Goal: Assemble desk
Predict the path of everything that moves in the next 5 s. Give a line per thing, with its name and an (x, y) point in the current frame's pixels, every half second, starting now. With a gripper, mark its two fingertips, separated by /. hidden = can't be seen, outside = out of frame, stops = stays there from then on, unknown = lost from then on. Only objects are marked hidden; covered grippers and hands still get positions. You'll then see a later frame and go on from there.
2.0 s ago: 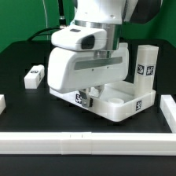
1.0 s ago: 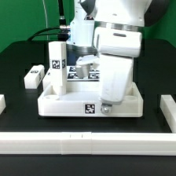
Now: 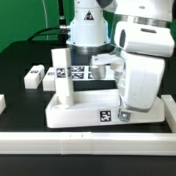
white desk top with attached legs: (105, 107) (113, 109) stops
gripper: (122, 117)/(122, 116) (132, 123)/(132, 122) (130, 119)/(127, 109) (104, 99)/(105, 88) (100, 99)/(103, 89) (69, 94)/(93, 86) (57, 90)/(91, 86) (39, 87)/(76, 87) (10, 82)/(43, 82) (6, 81)/(37, 82) (4, 77)/(30, 77)

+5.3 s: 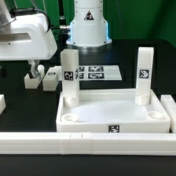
white desk leg: (34, 77) (34, 77) (34, 77) (34, 77) (34, 77) (34, 77) (35, 76) (36, 75) (37, 74) (37, 73) (38, 73)
gripper: (5, 77)/(31, 77) (17, 73)/(40, 73) (23, 74)/(45, 74) (24, 77)/(45, 78) (28, 77)/(48, 78) (30, 81)/(51, 82) (31, 83)/(51, 84) (34, 82)/(54, 83) (34, 82)/(54, 84) (37, 81)/(57, 83) (40, 82)/(60, 84)

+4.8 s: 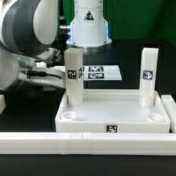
white desk top with attached legs: (113, 111) (112, 111) (112, 111) (114, 112) (116, 114) stops
white desk leg: (52, 78) (52, 78) (51, 78) (46, 75) (40, 71) (33, 73) (28, 73) (29, 68) (32, 67) (57, 67) (84, 68)
gripper: (39, 82)/(59, 84) (44, 82)/(56, 83) (43, 83)/(52, 83) (37, 75)/(47, 75) (30, 76)/(41, 75) (22, 69)/(33, 69) (19, 65)/(31, 64) (19, 56)/(33, 56) (19, 55)/(33, 55) (41, 53)/(57, 52) (71, 52)/(88, 51)

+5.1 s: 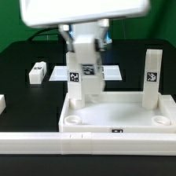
white desk leg: (89, 68) (99, 71) (130, 75) (142, 79) (164, 83) (165, 85) (166, 87) (163, 92) (163, 95) stops
gripper: (85, 53)/(102, 52) (90, 54)/(108, 53) (124, 59)/(141, 58) (130, 60)/(148, 59) (157, 65)/(174, 63) (165, 67)/outside (161, 69)/outside (156, 74)/(173, 73) (156, 77)/(173, 77) (144, 78)/outside (144, 70)/outside

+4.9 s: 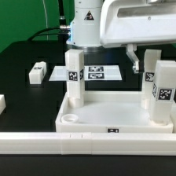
white desk top with attached legs: (114, 113) (114, 113) (114, 113) (114, 113) (115, 113) (115, 113) (116, 114) (116, 115) stops
gripper: (144, 75)/outside (145, 68)/outside (141, 73)/outside (145, 74)/outside (155, 73)/(173, 72) (155, 73)/(173, 73) (156, 73)/(173, 75) (159, 73)/(171, 77) (152, 71)/outside (146, 73)/outside (143, 76)/outside

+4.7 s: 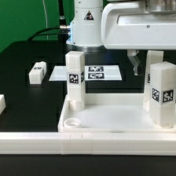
white desk leg: (163, 96) (163, 96) (165, 96) (165, 97) (164, 97) (164, 97) (164, 98) (165, 98) (165, 98) (165, 98) (167, 99)
gripper: (144, 74)/outside (143, 76)/outside (155, 73)/outside (158, 73)/(174, 72) (157, 72)/(174, 74) (158, 72)/(171, 76) (158, 71)/(171, 77) (149, 71)/outside (149, 73)/outside (150, 74)/outside (156, 75)/outside

